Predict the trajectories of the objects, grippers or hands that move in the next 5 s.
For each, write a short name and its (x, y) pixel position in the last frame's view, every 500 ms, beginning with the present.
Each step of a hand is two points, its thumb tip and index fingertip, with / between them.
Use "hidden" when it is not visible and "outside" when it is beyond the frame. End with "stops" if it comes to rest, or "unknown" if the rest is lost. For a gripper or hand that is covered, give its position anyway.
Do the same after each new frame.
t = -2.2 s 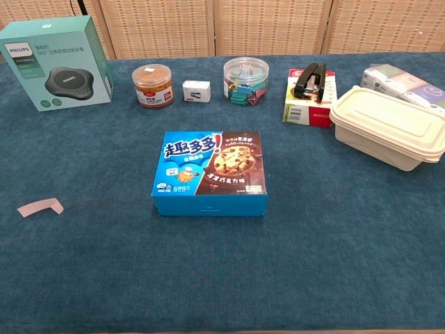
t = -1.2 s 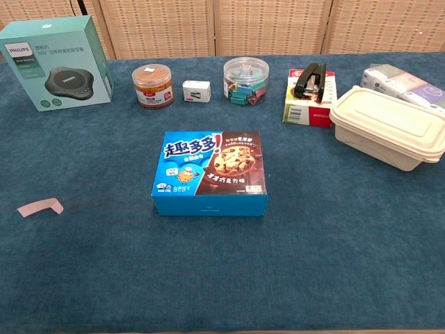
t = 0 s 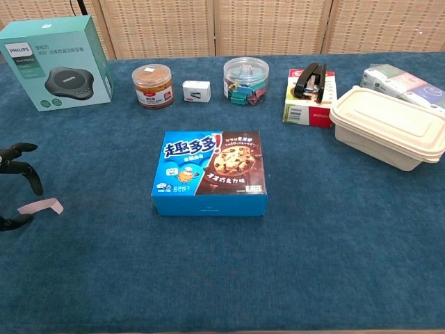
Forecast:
pink paper strip: (41, 206) (41, 206) (41, 206) (41, 206) (41, 207) (37, 211) (43, 196) (99, 152) (156, 140) (178, 150) (182, 156)
left robot hand: (31, 216)/(40, 193) (33, 218)/(42, 199) (30, 212)/(36, 202) (29, 210)/(34, 203) (30, 209)/(35, 204) (30, 203)/(34, 201) (35, 189)/(39, 186) (92, 144)/(97, 142) (149, 130)/(154, 128) (178, 138)/(190, 120) (175, 125)/(197, 76)

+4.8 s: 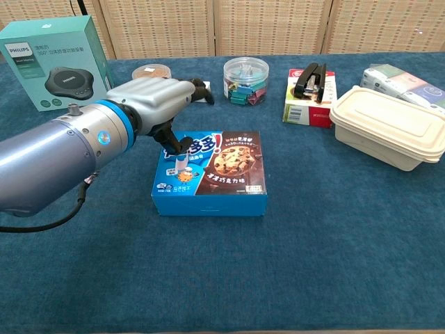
pink paper strip: (182, 155) (183, 157) (183, 157) (183, 157) (183, 157) (183, 157) (183, 157) (183, 157) (185, 159) (194, 155) (199, 156)
left robot hand: (191, 140)/(211, 103) (145, 95)/(168, 22) outside outside outside outside outside outside outside outside outside
right robot hand: outside outside outside (419, 109)/(376, 130) (287, 102)/(257, 128) (203, 103)/(183, 128) (180, 125)/(166, 145) (181, 136)/(170, 155) (194, 142)/(184, 160) (214, 136)/(204, 155) (218, 126)/(207, 146)

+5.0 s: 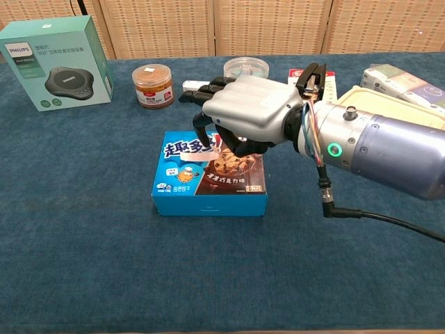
pink paper strip: (199, 156) (205, 150) (204, 151) (209, 149) (213, 151) (216, 150) (217, 149) stops
right robot hand: (218, 126)/(207, 146) (229, 133)/(217, 152) (228, 131)/(216, 151) (233, 135)/(223, 154) (234, 140)/(225, 159) (236, 137)/(227, 156) (240, 135)/(232, 153) (246, 133)/(238, 152) (247, 135)/(241, 153) (243, 139)/(237, 158) (255, 118)/(243, 128)

